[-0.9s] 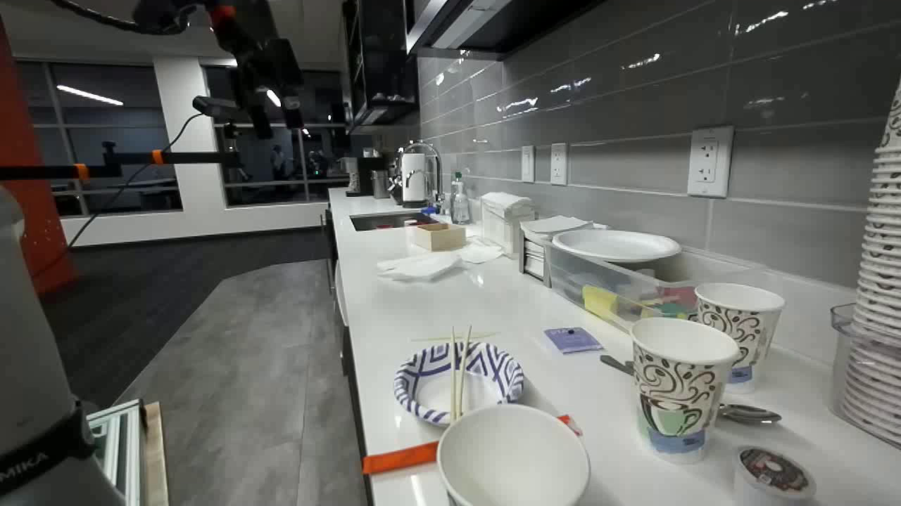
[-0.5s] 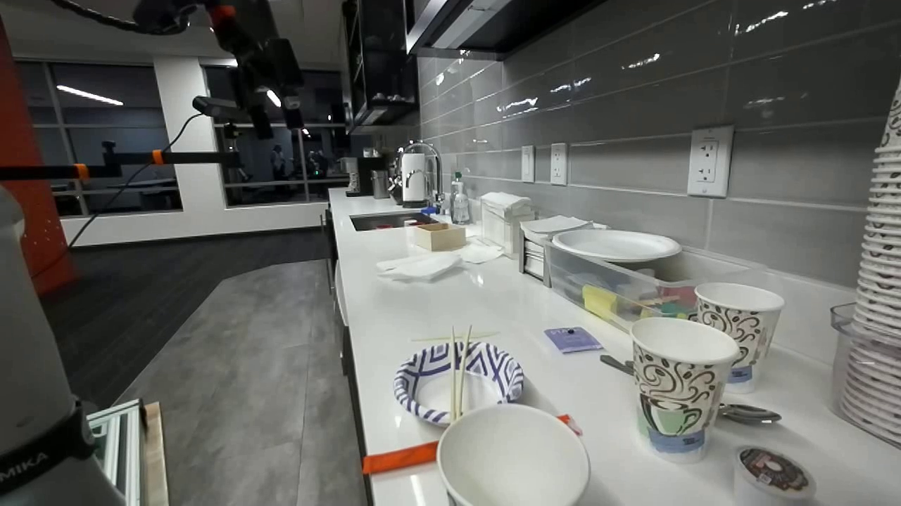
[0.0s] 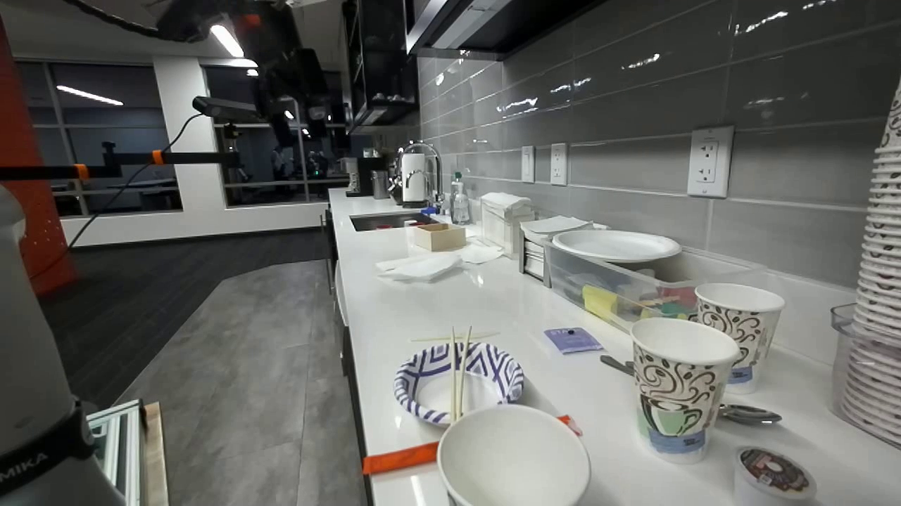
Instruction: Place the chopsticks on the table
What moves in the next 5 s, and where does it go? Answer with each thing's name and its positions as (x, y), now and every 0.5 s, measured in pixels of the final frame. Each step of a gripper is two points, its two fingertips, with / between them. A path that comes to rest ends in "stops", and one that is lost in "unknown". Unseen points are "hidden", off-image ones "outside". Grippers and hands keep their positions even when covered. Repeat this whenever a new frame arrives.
light wooden chopstick: (453, 372) (453, 372) (453, 372) (453, 372) (453, 372) (453, 372) (453, 372) (454, 372) (465, 361) (467, 318) (459, 290)
light wooden chopstick: (462, 371) (462, 371) (462, 371) (462, 371) (462, 371) (462, 371) (462, 371) (462, 370) (471, 360) (470, 317) (461, 288)
gripper: (323, 140)/(292, 148) (411, 201)/(358, 203) (481, 261)/(409, 268) (496, 325)/(420, 333) (493, 337)/(416, 342) (481, 344)/(407, 349) (482, 360)/(412, 368) (475, 380)/(446, 385) (471, 374)/(461, 376) (473, 317)/(465, 320) (458, 291)/(452, 294)

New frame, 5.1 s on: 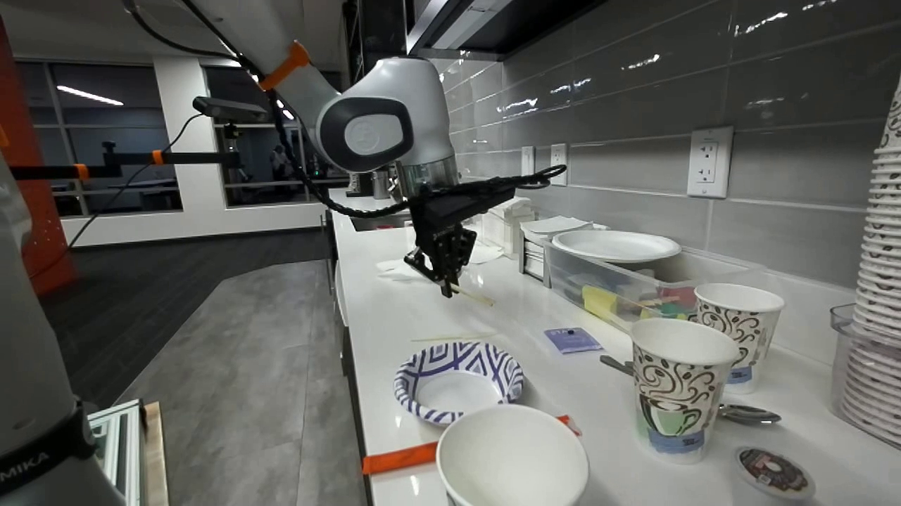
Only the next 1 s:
light wooden chopstick: (455, 288) (453, 314) (453, 319)
light wooden chopstick: (458, 287) (456, 312) (456, 318)
gripper: (453, 292)/(448, 295) (451, 312)/(446, 315) (461, 305)/(446, 314)

